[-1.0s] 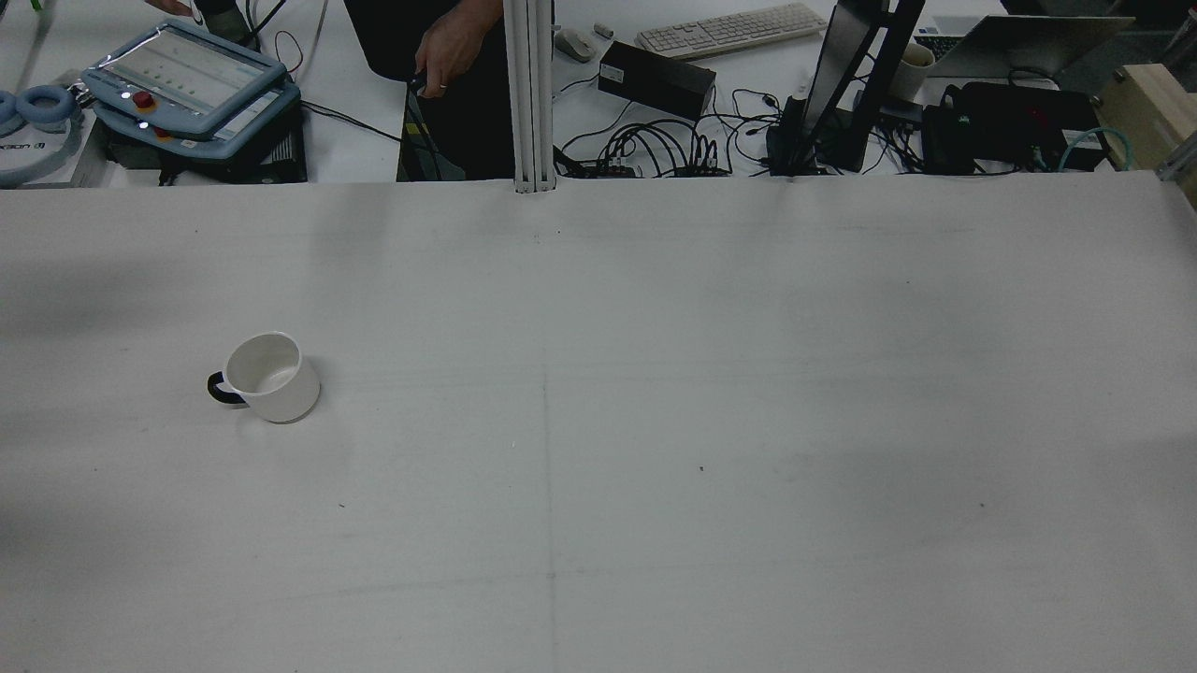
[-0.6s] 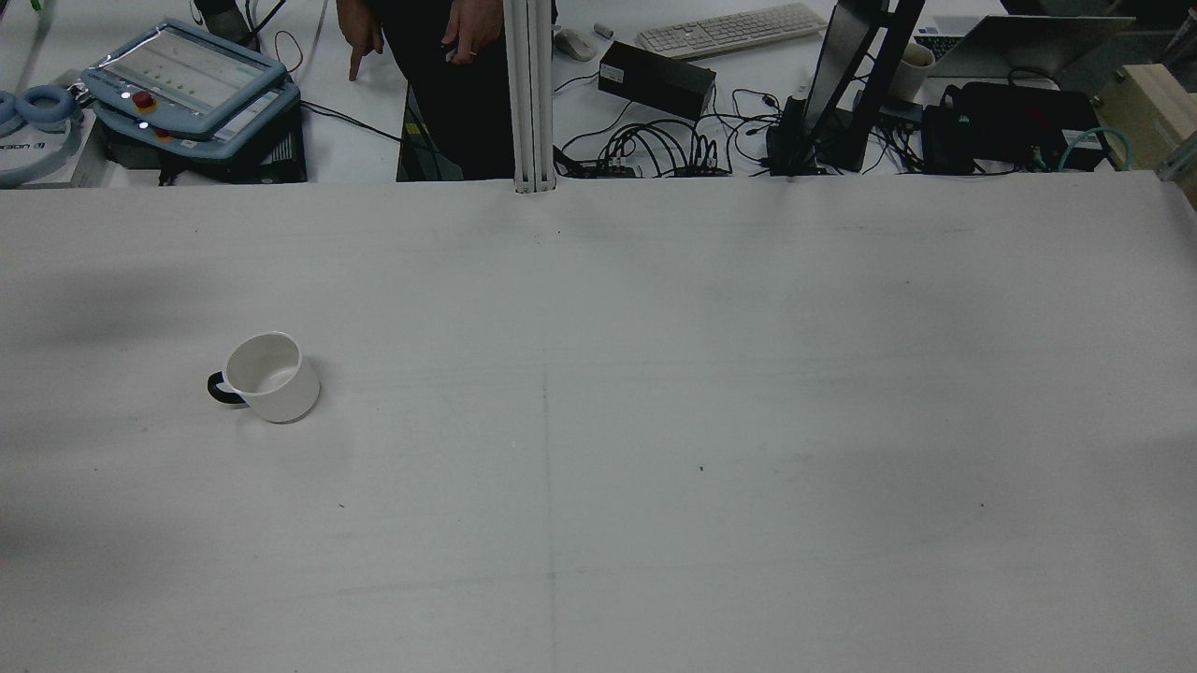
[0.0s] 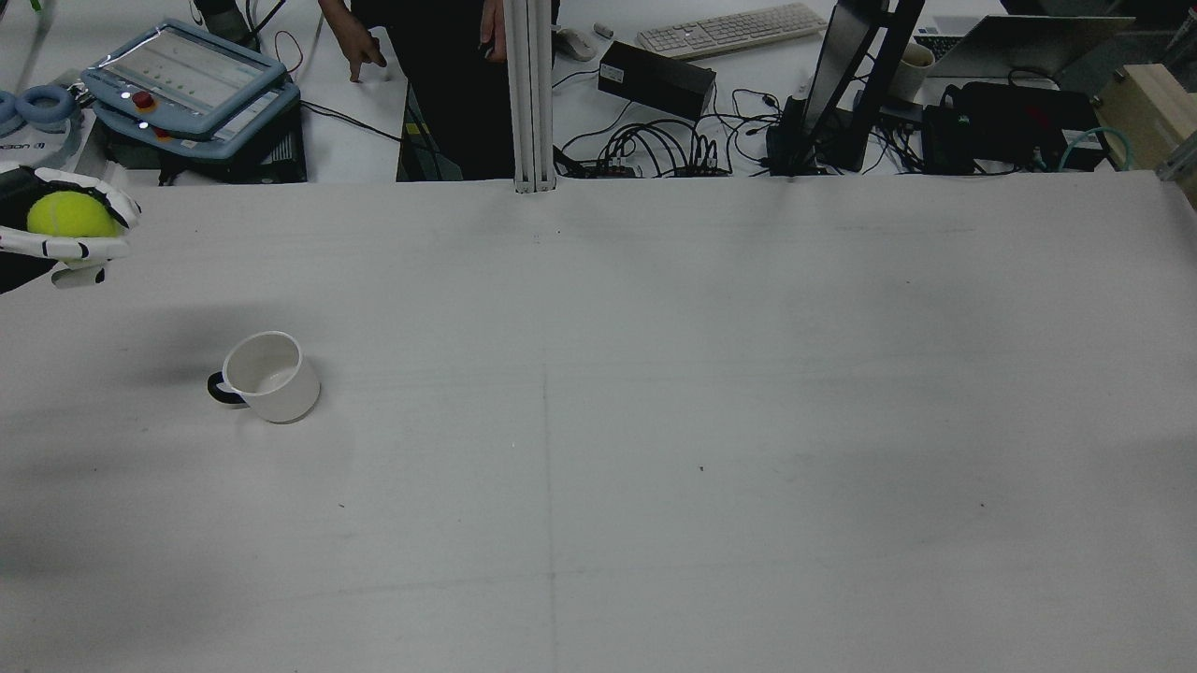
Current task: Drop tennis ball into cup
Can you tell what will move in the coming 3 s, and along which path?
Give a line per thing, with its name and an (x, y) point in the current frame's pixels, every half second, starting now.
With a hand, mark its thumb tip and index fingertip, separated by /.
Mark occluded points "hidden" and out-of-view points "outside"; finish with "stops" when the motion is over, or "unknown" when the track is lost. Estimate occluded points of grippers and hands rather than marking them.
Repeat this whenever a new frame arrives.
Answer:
yellow tennis ball: (73, 226) (148, 272) (190, 297) (217, 303) (223, 310) (244, 340) (264, 371)
black and white robot hand: (127, 247)/(129, 226) (193, 298)/(198, 276) (233, 323)/(237, 302) (262, 331)/(266, 307) (265, 338)/(268, 304) (256, 335)/(274, 269) (247, 331)/(280, 234)
human hand on the right: (481, 47)/(488, 58) (462, 64)/(470, 79) (447, 70)/(455, 85) (447, 73)/(460, 88) (454, 72)/(464, 86) (447, 64)/(461, 81) (441, 56)/(459, 77)

